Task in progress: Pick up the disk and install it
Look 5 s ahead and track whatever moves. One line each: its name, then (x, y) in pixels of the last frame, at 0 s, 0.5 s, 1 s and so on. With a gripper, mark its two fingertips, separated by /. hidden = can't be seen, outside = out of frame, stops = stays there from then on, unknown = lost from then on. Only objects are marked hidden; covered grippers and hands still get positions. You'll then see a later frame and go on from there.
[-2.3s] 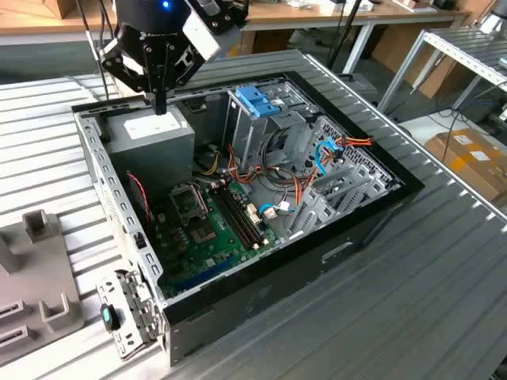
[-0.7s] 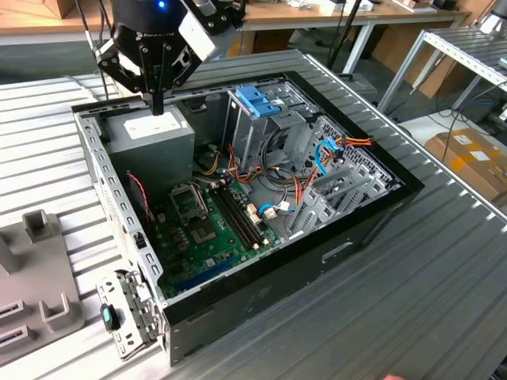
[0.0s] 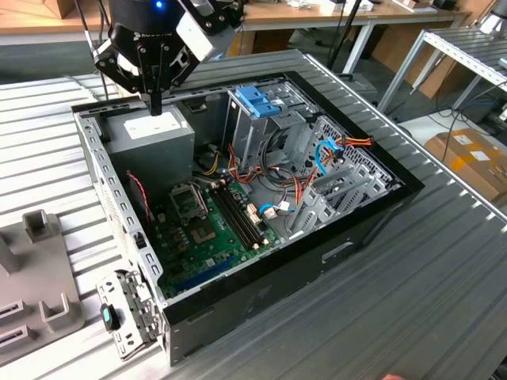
gripper: (156, 114)/(156, 114) (156, 114)/(156, 114) (155, 114)/(155, 114) (153, 114)/(153, 114) (149, 115)/(149, 115) (143, 117)/(143, 117) (140, 117)/(139, 117) (136, 118)/(136, 118) (133, 119)/(133, 119) (130, 119)/(130, 119) (128, 120)/(127, 120)

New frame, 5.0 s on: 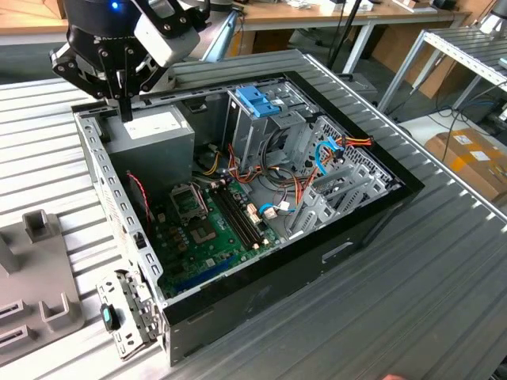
gripper: (128, 120)/(127, 120) (125, 120)/(124, 120) (122, 121)/(122, 121) (120, 121)/(120, 121) (119, 122)/(118, 122) (117, 122)/(117, 122) (116, 122)/(116, 122) (115, 122)/(115, 122) (114, 123)/(113, 123) stops

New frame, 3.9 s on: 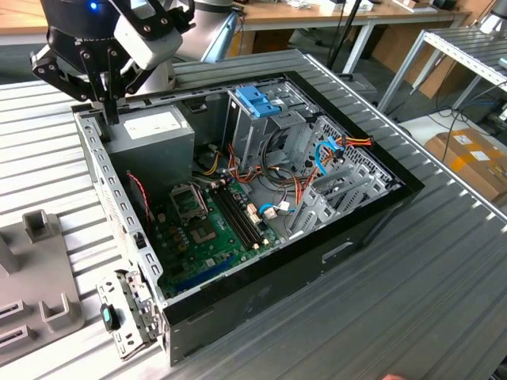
gripper: (114, 123)/(113, 123) (113, 123)/(112, 123) (112, 123)/(111, 123) (110, 124)/(109, 124) (108, 124)/(107, 124) (106, 124)/(106, 124) (105, 125)/(104, 125) (104, 125)/(103, 125) stops

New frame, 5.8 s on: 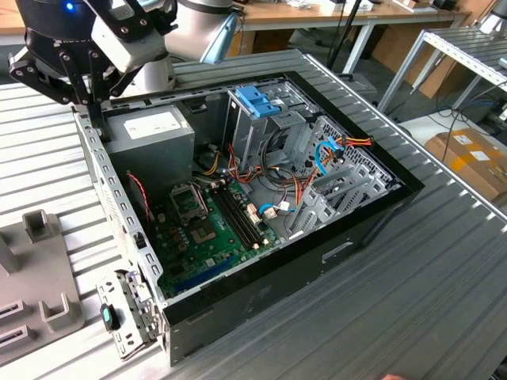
gripper: (99, 126)/(98, 126) (98, 126)/(97, 126) (97, 126)/(96, 126) (96, 127)/(95, 127) (95, 127)/(94, 127) (94, 127)/(93, 127) (92, 127)/(92, 127) (90, 128)/(90, 128) stops

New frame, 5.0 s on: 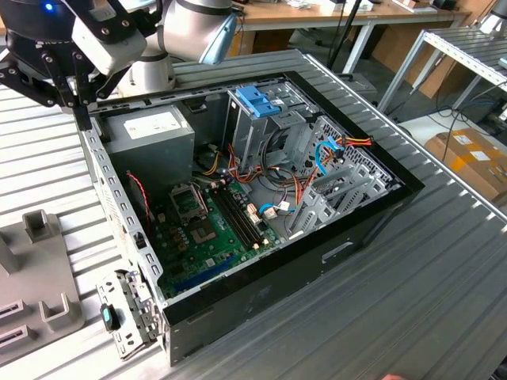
gripper: (87, 129)/(86, 129) (85, 129)/(85, 129) (84, 129)/(83, 129) (82, 129)/(82, 130) (81, 130)/(80, 130) (80, 130)/(79, 130) (79, 130)/(78, 130) stops

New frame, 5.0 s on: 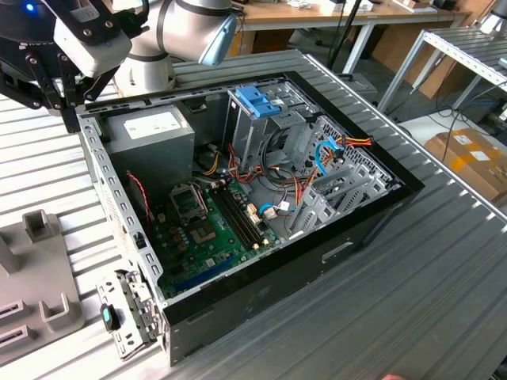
gripper: (75, 131)/(75, 131) (74, 131)/(74, 131) (73, 131)/(73, 132) (72, 132)/(71, 132) (71, 132)/(70, 132) (69, 132)/(69, 132) (68, 133)/(68, 133) (67, 133)/(67, 133) (65, 133)/(65, 133) stops

